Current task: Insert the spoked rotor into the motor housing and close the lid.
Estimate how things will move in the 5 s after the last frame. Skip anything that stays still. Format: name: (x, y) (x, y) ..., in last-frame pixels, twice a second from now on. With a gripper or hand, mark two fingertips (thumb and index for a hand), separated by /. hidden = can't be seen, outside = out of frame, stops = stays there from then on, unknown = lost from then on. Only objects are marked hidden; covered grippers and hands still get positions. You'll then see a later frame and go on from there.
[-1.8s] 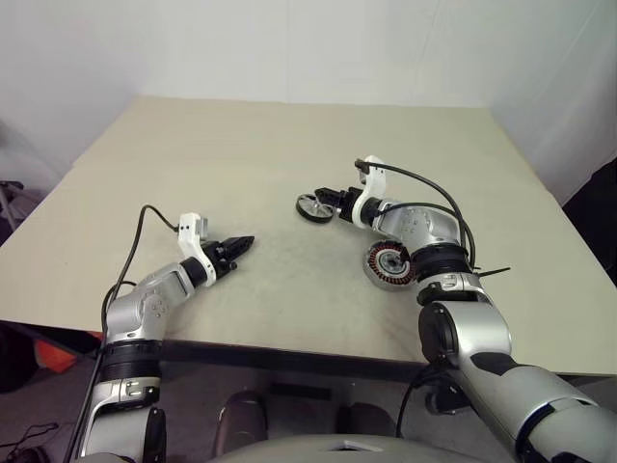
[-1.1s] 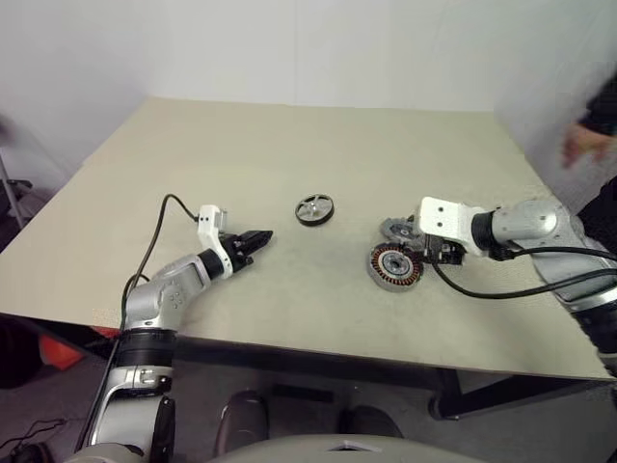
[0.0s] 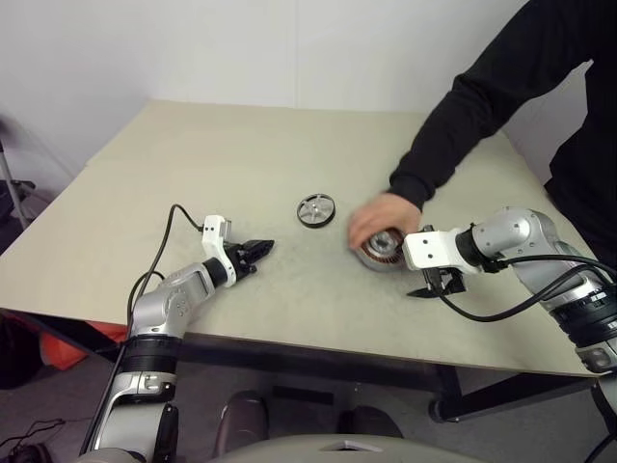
spoked rotor: (315, 210) (315, 210) (315, 210) (316, 209) (317, 209) (317, 208) (319, 209) (324, 209) (326, 209) stops
motor housing with copper coils: (382, 247) (341, 245) (263, 205) (263, 211) (263, 216) (263, 217) (264, 217) (268, 217) (270, 216) (271, 213) (268, 209)
round grey motor lid: hidden hidden (288, 174) (283, 181) (277, 189) (276, 190) (277, 190) (283, 190) (284, 190) (284, 188) (266, 181)
left gripper: (275, 241)/(273, 240) (272, 238)/(270, 237) (270, 240)/(268, 238) (262, 229)/(257, 224) (254, 217)/(245, 209) (259, 225)/(249, 204) (259, 224)/(254, 201) (261, 229)/(260, 200) (266, 238)/(266, 196) (270, 229)/(269, 198) (270, 228)/(271, 197)
right gripper: (406, 294)/(395, 248) (398, 289)/(389, 245) (389, 285)/(384, 240) (361, 255)/(368, 221) (332, 226)/(352, 202) (325, 212)/(350, 191) (327, 209)/(357, 188) (334, 211)/(366, 189) (340, 208)/(374, 188) (343, 203)/(377, 185) (348, 201)/(383, 184)
human hand: (405, 238)/(354, 248) (371, 243)/(315, 250) (292, 205)/(237, 211) (385, 194)/(347, 198) (479, 183)/(456, 185) outside outside outside outside outside outside

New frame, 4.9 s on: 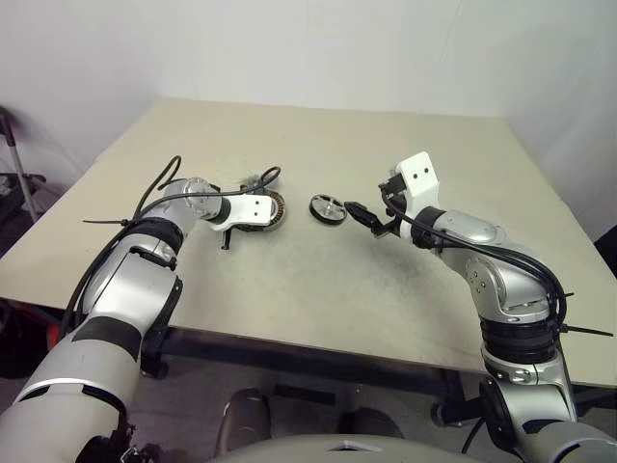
spoked rotor: (329, 209) (329, 209) hidden (330, 208) (330, 208) (330, 208) (327, 208) (322, 208) (316, 206) stops
motor housing with copper coils: (264, 209) (286, 208) (318, 209) (340, 237) (344, 257) (344, 259) (342, 259) (338, 258) (334, 258) stops
round grey motor lid: (259, 180) (290, 186) (336, 189) (372, 224) (381, 248) (384, 248) (385, 249) (381, 248) (376, 247) stops
left gripper: (267, 229)/(267, 197) (282, 224)/(288, 197) (310, 223)/(314, 195) (327, 249)/(332, 221) (327, 267)/(336, 239) (320, 261)/(326, 242) (302, 233)/(303, 222) (290, 235)/(288, 226) (280, 244)/(276, 237) (274, 243)/(270, 236) (270, 245)/(266, 238)
right gripper: (343, 203)/(378, 185) (367, 196)/(402, 180) (386, 194)/(423, 181) (406, 198)/(442, 186) (414, 200)/(450, 189) (410, 198)/(446, 188) (367, 206)/(402, 191) (322, 215)/(349, 196) (298, 225)/(314, 200) (296, 222)/(312, 200) (305, 214)/(310, 206)

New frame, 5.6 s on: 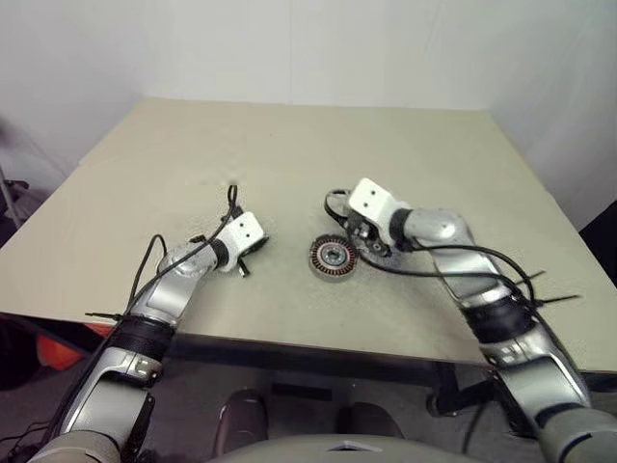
spoked rotor: (343, 205) (332, 233) (326, 245) (329, 244) (329, 251) stops
right gripper: (339, 218)/(345, 209) (332, 242)/(337, 234) (326, 251)/(331, 243) (326, 253)/(332, 242) (317, 268)/(331, 239) (324, 252)/(338, 231) (320, 255)/(334, 235) (337, 254)/(353, 237) (368, 249)/(388, 239) (370, 250)/(383, 242) (364, 250)/(370, 237)

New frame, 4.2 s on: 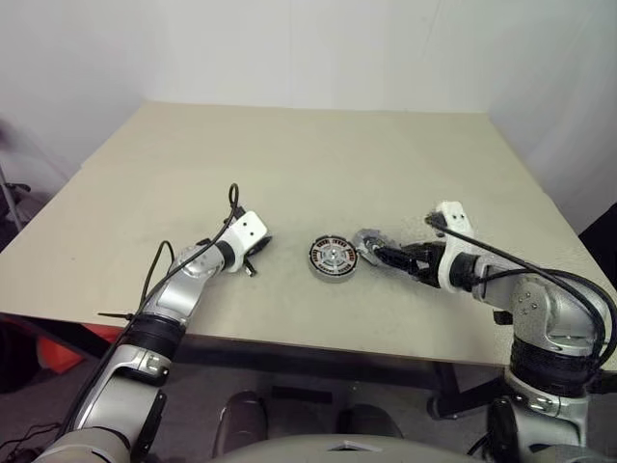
round grey motor lid: (376, 248) (374, 247) (372, 246) (370, 242) (363, 235) (338, 251) (341, 268) (341, 267) (341, 265) (340, 260) (338, 253)
right gripper: (373, 250)/(390, 246) (368, 250)/(378, 240) (362, 250)/(365, 234) (356, 248)/(351, 226) (346, 238)/(335, 215) (324, 228)/(317, 217) (316, 224)/(341, 214) (321, 248)/(345, 224) (321, 270)/(340, 242) (323, 265)/(340, 241) (322, 255)/(340, 234)

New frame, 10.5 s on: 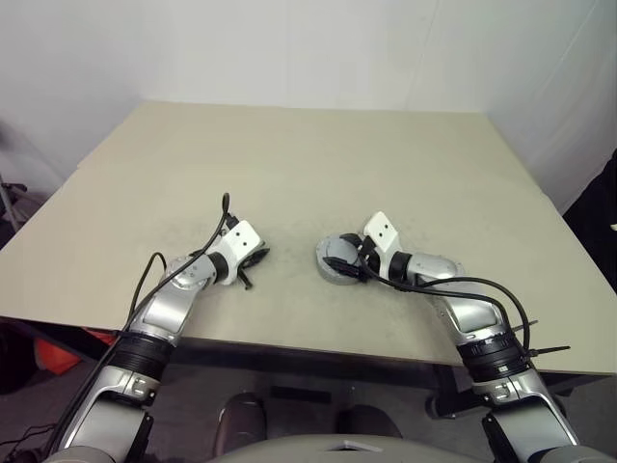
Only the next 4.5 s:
left gripper: (270, 249)/(265, 242) (270, 249)/(265, 242) (270, 249)/(265, 242) (270, 249)/(266, 242) (271, 250)/(266, 243) (271, 250)/(266, 243) (274, 248)/(269, 242) (282, 244)/(278, 238) (320, 221)/(312, 218) (334, 244)/(327, 239)

